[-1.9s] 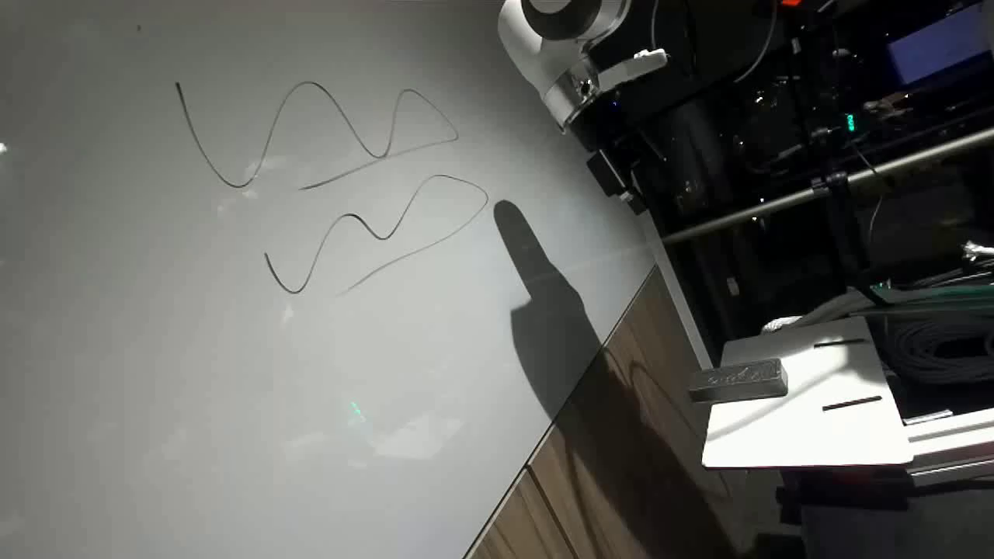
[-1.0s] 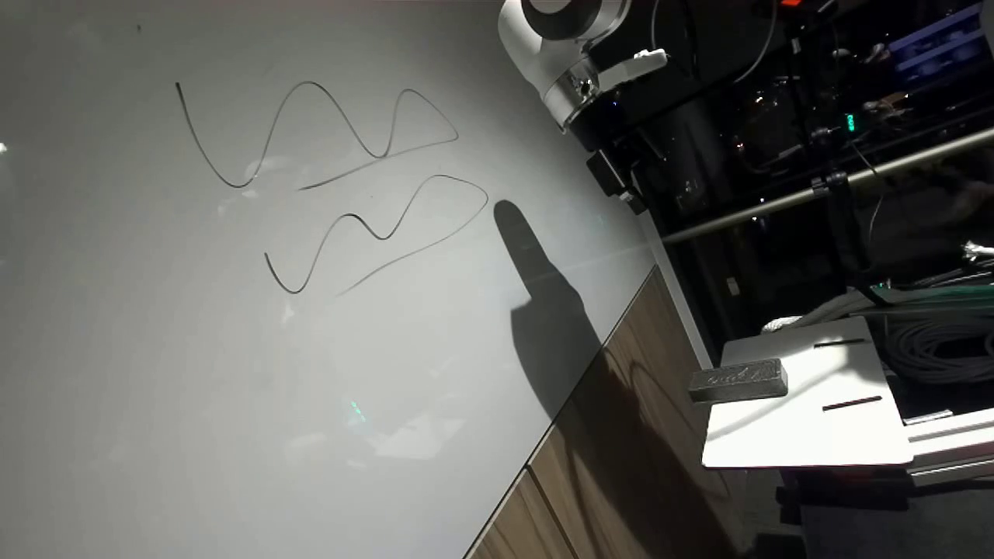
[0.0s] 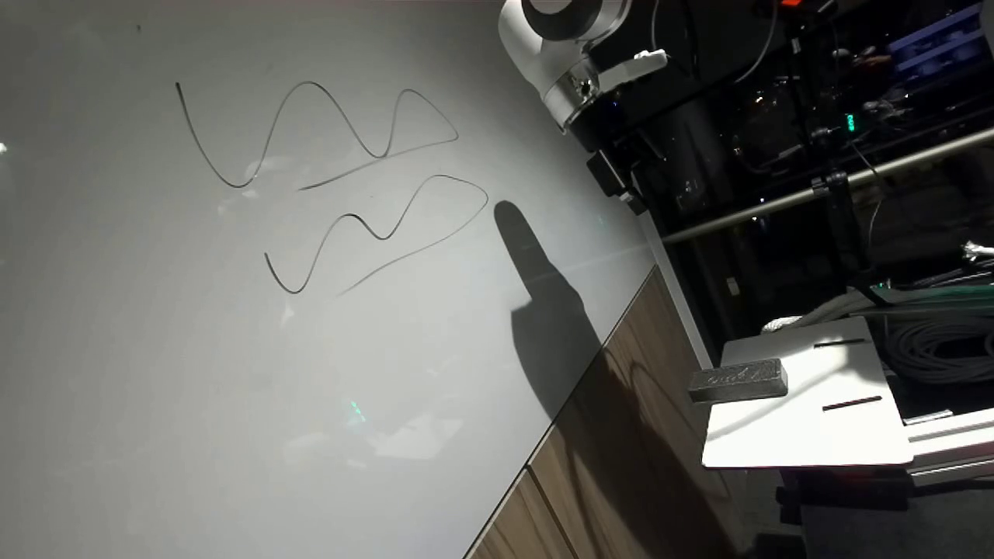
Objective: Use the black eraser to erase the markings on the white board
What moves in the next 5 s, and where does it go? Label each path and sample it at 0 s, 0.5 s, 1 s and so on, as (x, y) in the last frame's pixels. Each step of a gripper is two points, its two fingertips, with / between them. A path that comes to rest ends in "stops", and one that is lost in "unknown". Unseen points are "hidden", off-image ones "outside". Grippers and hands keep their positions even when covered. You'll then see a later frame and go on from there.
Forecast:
gripper: (665, 190)/(645, 211) (665, 235)/(648, 259) (696, 240)/(681, 270) (721, 246)/(713, 278) (713, 273)/(707, 304) (735, 317)/(737, 353) (746, 331)/(750, 368) (746, 331)/(750, 368) (744, 330)/(746, 367) (743, 337)/(745, 375) (749, 347)/(750, 386)

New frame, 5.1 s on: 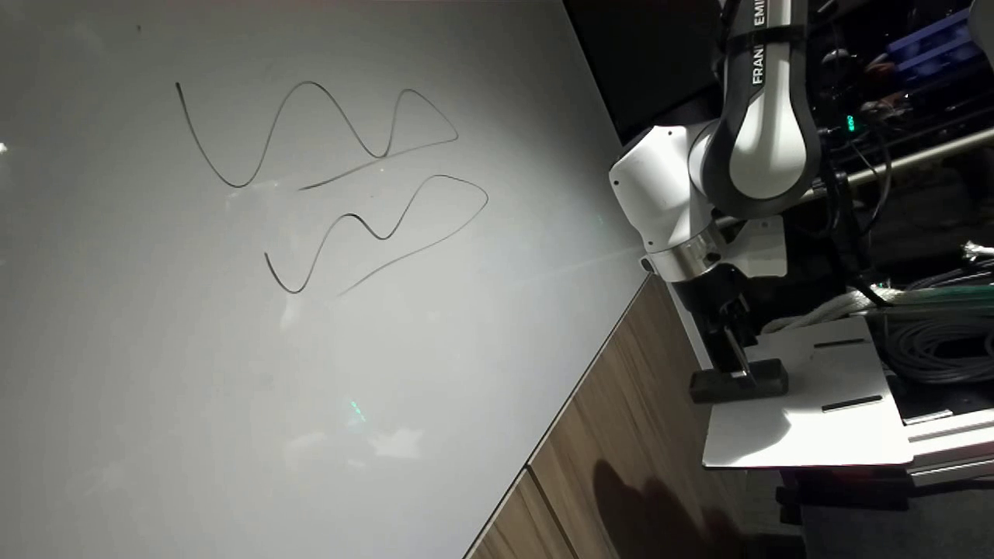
black eraser: (739, 382) (739, 382) (739, 382) (738, 381) (718, 382) (589, 342) (459, 292) (322, 170) (221, 39) (210, 77) (207, 121)
gripper: (749, 346)/(750, 385) (749, 350)/(748, 388) (749, 355)/(748, 389) (750, 364)/(750, 386) (730, 365)/(731, 387) (657, 361)/(663, 388) (486, 271)/(479, 293) (364, 162)/(342, 174) (268, 27)/(233, 32) (258, 91)/(226, 103) (255, 122)/(221, 136)

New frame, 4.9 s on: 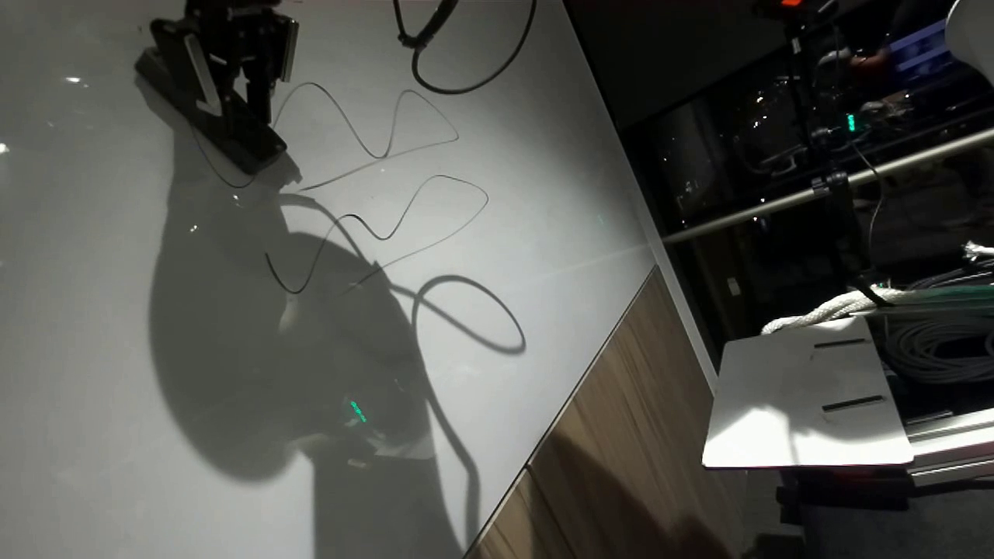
black eraser: (210, 112) (193, 179) (215, 183) (310, 128) (426, 99) (487, 90) (475, 95) (457, 108) (416, 124) (365, 144) (325, 141)
gripper: (256, 119)/(223, 133) (238, 190)/(202, 211) (259, 195)/(230, 220) (333, 127)/(315, 148) (455, 93)/(442, 111) (517, 95)/(503, 109) (492, 95)/(476, 106) (472, 119)/(457, 130) (445, 122)/(429, 134) (385, 158)/(363, 171) (366, 160)/(344, 176)

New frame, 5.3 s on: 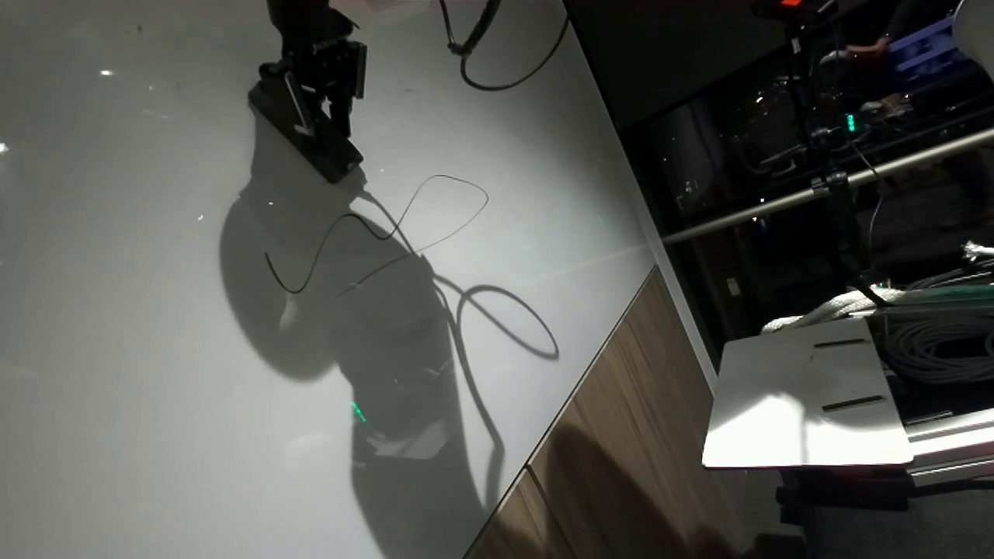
black eraser: (304, 127) (284, 53) (347, 80) (417, 114) (474, 148) (452, 185) (387, 214) (297, 239) (236, 290) (279, 290) (395, 264)
gripper: (340, 135)/(316, 150) (314, 60)/(290, 72) (391, 82)/(372, 95) (466, 116)/(452, 130) (494, 150)/(482, 164) (475, 188)/(461, 204) (413, 213)/(398, 233) (333, 233)/(312, 258) (281, 288)/(254, 321) (316, 282)/(296, 312) (424, 266)/(414, 290)

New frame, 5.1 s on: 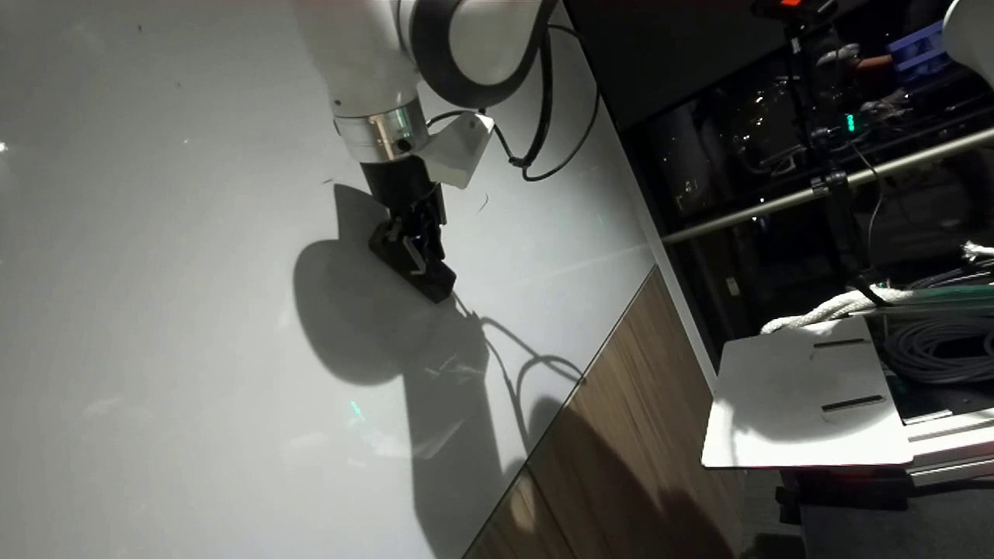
black eraser: (412, 261) (482, 188) (513, 159) (460, 170) (437, 162) (476, 173) (487, 190) (464, 224) (397, 234) (333, 172) (374, 148)
gripper: (435, 259)/(426, 282) (501, 184)/(491, 201) (537, 158)/(527, 172) (474, 179)/(462, 193) (447, 164)/(436, 178) (493, 176)/(485, 190) (511, 183)/(503, 197) (485, 231)/(476, 248) (430, 239)/(422, 261) (354, 172)/(344, 196) (391, 107)/(383, 126)

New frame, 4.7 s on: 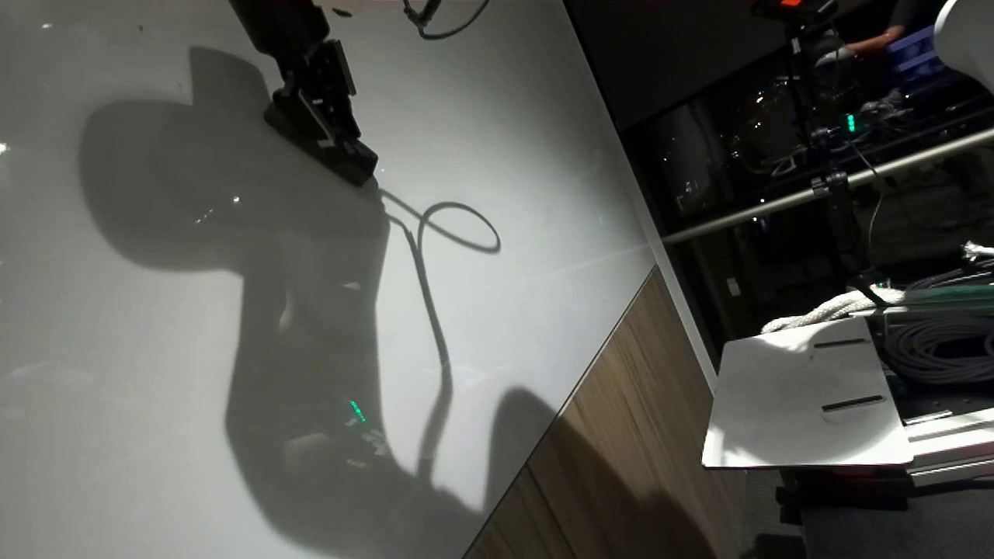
black eraser: (320, 138) (402, 153) (544, 248) (691, 349) (732, 340) (721, 329) (722, 334) (729, 344) (735, 354) (730, 374) (728, 379)
gripper: (352, 137)/(343, 159) (423, 139)/(414, 155) (548, 269)/(543, 286) (702, 340)/(708, 362) (762, 333)/(769, 354) (737, 318)/(740, 337) (731, 326)/(732, 345) (754, 342)/(753, 361) (756, 347)/(753, 365) (759, 345)/(757, 372) (763, 347)/(762, 379)

